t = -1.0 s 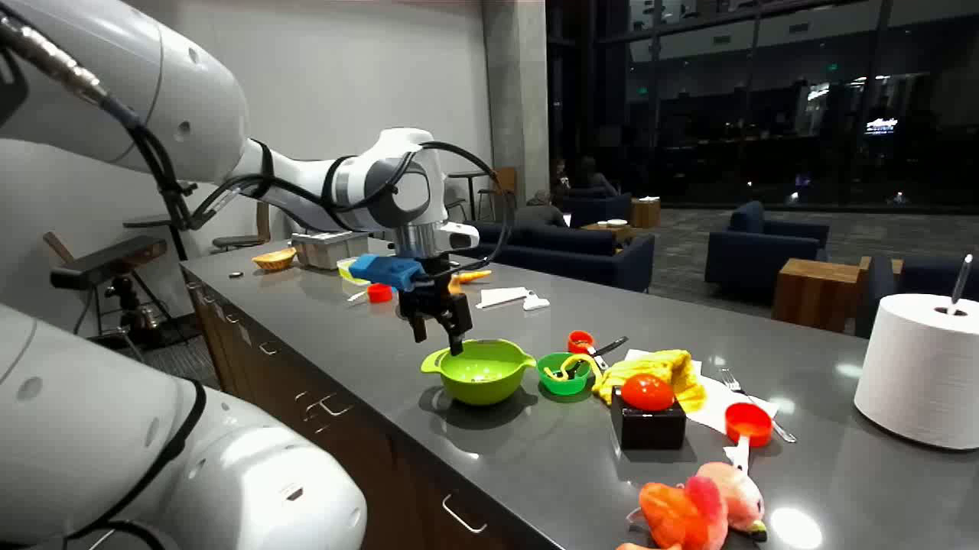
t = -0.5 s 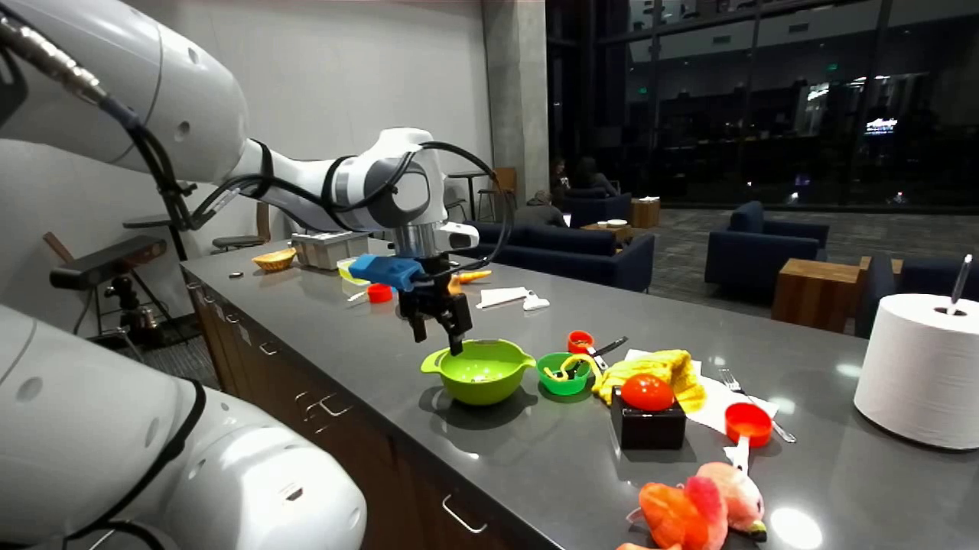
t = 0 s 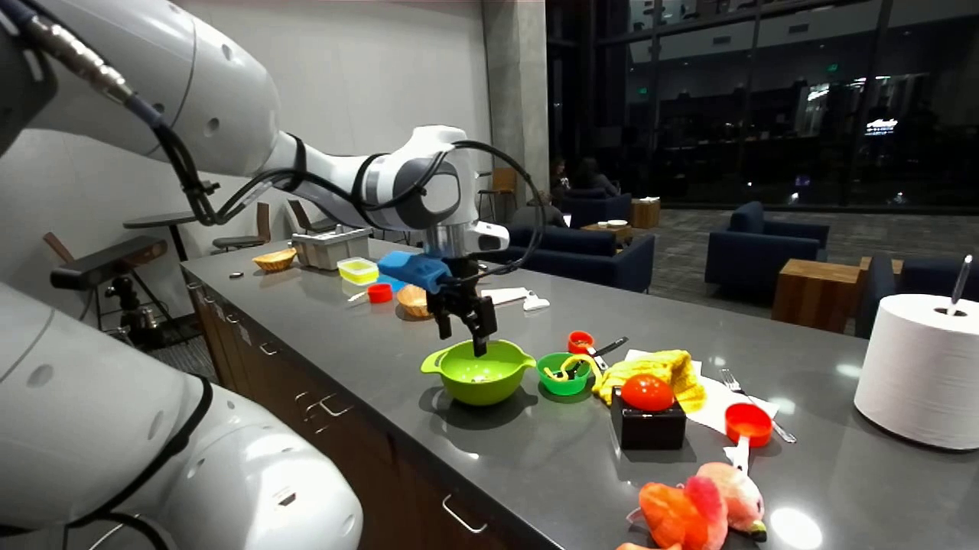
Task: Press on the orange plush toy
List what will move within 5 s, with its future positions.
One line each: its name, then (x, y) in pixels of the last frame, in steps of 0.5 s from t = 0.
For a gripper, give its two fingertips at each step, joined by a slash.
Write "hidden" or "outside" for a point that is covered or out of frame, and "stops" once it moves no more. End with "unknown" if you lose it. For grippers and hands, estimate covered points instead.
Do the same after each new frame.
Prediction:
gripper: (480, 354)/(448, 338) (549, 338)/(518, 319) (551, 339)/(519, 319) (593, 366)/(563, 342) (650, 362)/(618, 338) (669, 353)/(649, 339) (668, 351)/(667, 350) (670, 361)/(670, 361) (664, 370)/(664, 370) (660, 381)/(660, 381) (659, 382)/(659, 382)

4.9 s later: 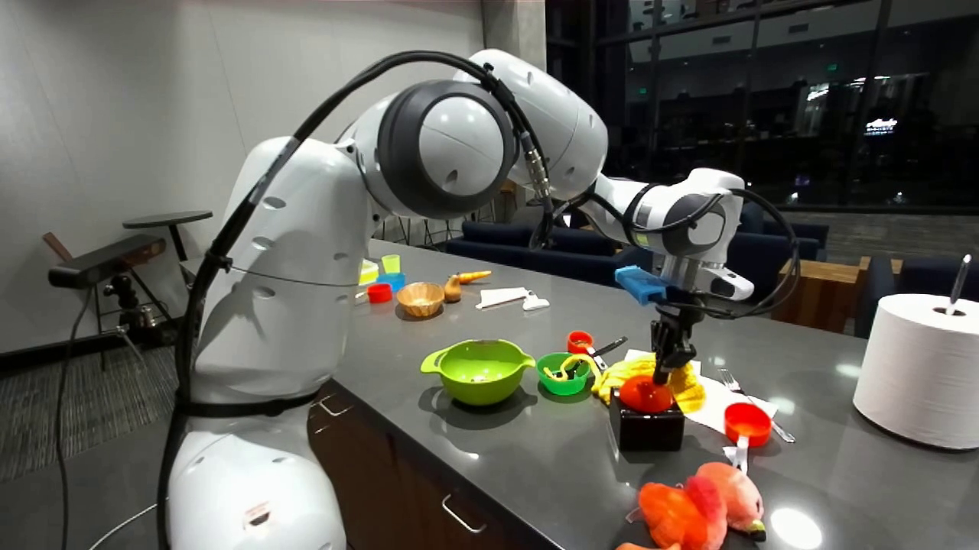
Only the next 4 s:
gripper: (659, 382)/(659, 382) (658, 383)/(657, 382) (655, 383)/(655, 383) (656, 383)/(656, 382) (657, 375)/(657, 375) (666, 331)/(665, 331) (650, 301)/(642, 297) (594, 288)/(564, 279) (542, 292)/(501, 283)

